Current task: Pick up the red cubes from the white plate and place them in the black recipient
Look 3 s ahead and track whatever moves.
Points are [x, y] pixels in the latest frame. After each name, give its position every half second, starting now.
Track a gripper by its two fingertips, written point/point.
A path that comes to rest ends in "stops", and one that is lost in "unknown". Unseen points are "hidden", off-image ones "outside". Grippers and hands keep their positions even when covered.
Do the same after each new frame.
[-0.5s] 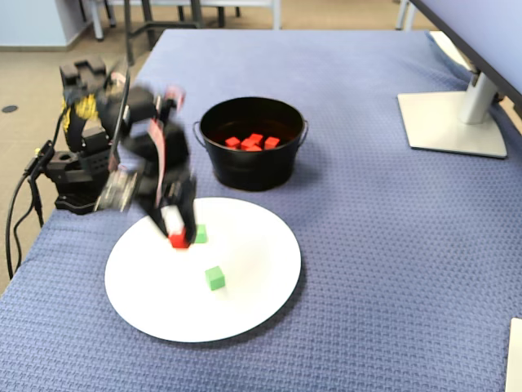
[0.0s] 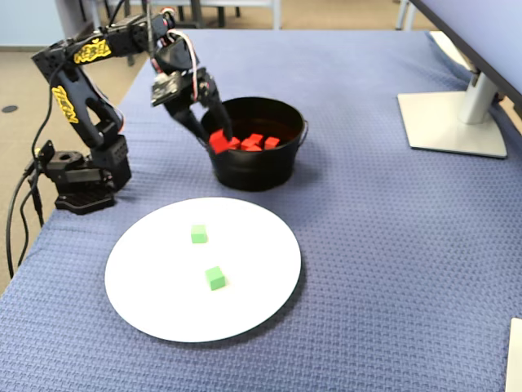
gripper: [219, 150]/[221, 149] [222, 125]/[224, 124] [221, 128]/[246, 108] [188, 169]/[189, 168] [169, 211]/[169, 211] [174, 198]/[174, 198] [179, 191]/[179, 191]

